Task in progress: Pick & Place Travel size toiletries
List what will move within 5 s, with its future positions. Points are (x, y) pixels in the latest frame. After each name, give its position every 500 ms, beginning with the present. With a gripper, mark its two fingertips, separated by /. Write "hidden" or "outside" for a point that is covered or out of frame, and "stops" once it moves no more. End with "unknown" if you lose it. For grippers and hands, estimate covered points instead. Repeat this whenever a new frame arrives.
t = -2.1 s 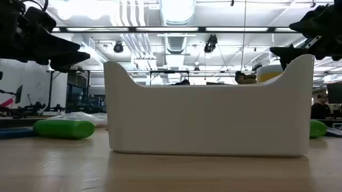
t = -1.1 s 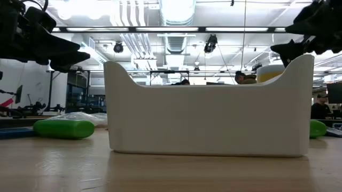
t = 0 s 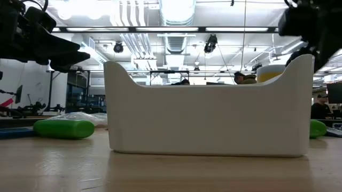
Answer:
blue razor: hidden hidden hidden hidden hidden hidden hidden hidden hidden (276, 80) (255, 56)
robot's right gripper: (324, 64)/(307, 80) outside/(324, 104) outside/(337, 124) outside/(338, 132) outside outside (341, 123)/(340, 123) (331, 109)/(330, 110) (295, 95)/(294, 95) (262, 71)/(262, 72) (239, 42)/(239, 43)

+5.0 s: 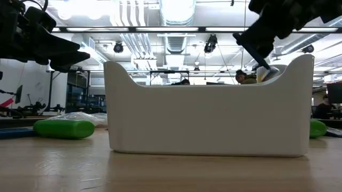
blue razor: (255, 56) (231, 49) (215, 58) (207, 59) (205, 54) (202, 50) (220, 36) (234, 30) (230, 50) (227, 61) hidden
robot's right gripper: (239, 42)/(239, 43) (221, 35)/(221, 36) (208, 45)/(208, 46) (198, 51)/(199, 51) (197, 48)/(197, 49) (196, 34)/(196, 34) (212, 7)/(211, 8) outside (218, 23)/(216, 24) (228, 55)/(219, 57) (234, 59)/(217, 62)

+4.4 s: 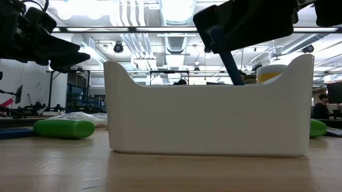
robot's right gripper: (227, 53)/(219, 54) (234, 60)/(218, 63) (241, 31)/(220, 38) (264, 41)/(241, 48) (279, 57)/(267, 67) (299, 69)/(292, 78) (306, 82)/(304, 89) (300, 95)/(301, 103) (297, 108)/(301, 111) (299, 119)/(302, 120) (297, 124)/(300, 124)

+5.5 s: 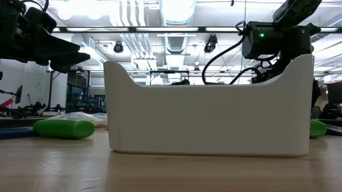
dark toiletry tube: (327, 129) (327, 127) (317, 106) (287, 89) (258, 73) (233, 58) (214, 43) (195, 31) (182, 15) (180, 7) (178, 5)
robot's left gripper: (89, 66)/(79, 59) (89, 65)/(79, 59) (89, 66)/(79, 59) (89, 65)/(79, 59) (90, 63)/(80, 57) (92, 56)/(84, 46) (101, 47)/(99, 44) (135, 30)/(138, 32) (158, 22)/(166, 24) (165, 8)/(175, 8) (170, 12)/(180, 14)
robot's right gripper: (297, 128)/(300, 128) (298, 126)/(300, 126) (285, 98)/(287, 102) (263, 77)/(264, 83) (249, 68)/(250, 75) (221, 46)/(223, 54) (209, 34)/(210, 41) (195, 21)/(196, 28) (183, 4)/(184, 11) outside/(178, 3) outside

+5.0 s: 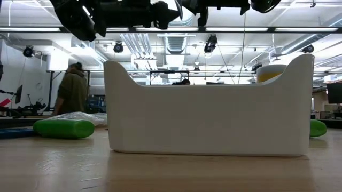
dark toiletry tube: (178, 5) (178, 3) (178, 3) (178, 3) (178, 5) (180, 13) (182, 22) (179, 35) (171, 51) (166, 67) (163, 83)
robot's left gripper: (170, 12)/(180, 14) (177, 8)/(188, 11) (174, 7)/(182, 9) (174, 8)/(182, 11) (174, 10)/(180, 12) (175, 12)/(176, 12) (178, 22)/(178, 23) (177, 44)/(177, 44) (165, 58)/(165, 58) (155, 69)/(155, 69) (154, 81)/(154, 81)
robot's right gripper: outside outside outside outside outside outside (176, 8)/(179, 18) (197, 14)/(201, 23) (207, 44)/(211, 49) (218, 58)/(220, 61) (227, 72)/(228, 73)

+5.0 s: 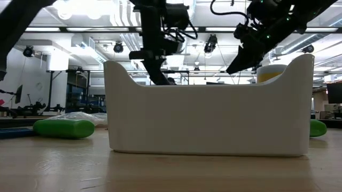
robot's left gripper: (154, 81)/(154, 81) (154, 83)/(154, 83) (161, 85)/(161, 85) (160, 93)/(160, 93) (157, 97)/(156, 97) (162, 94)/(157, 95) (163, 88)/(157, 90) (150, 72)/(145, 74) (134, 53)/(132, 55) (121, 51)/(119, 52) (103, 51)/(101, 49)
robot's right gripper: (227, 72)/(228, 73) (228, 79)/(229, 80) (228, 82)/(229, 82) (227, 80)/(227, 81) (227, 80)/(227, 80) (227, 80)/(227, 80) (226, 80)/(227, 80) (227, 80)/(228, 80) (227, 79)/(228, 81) (230, 80)/(231, 82) (231, 79)/(232, 81)

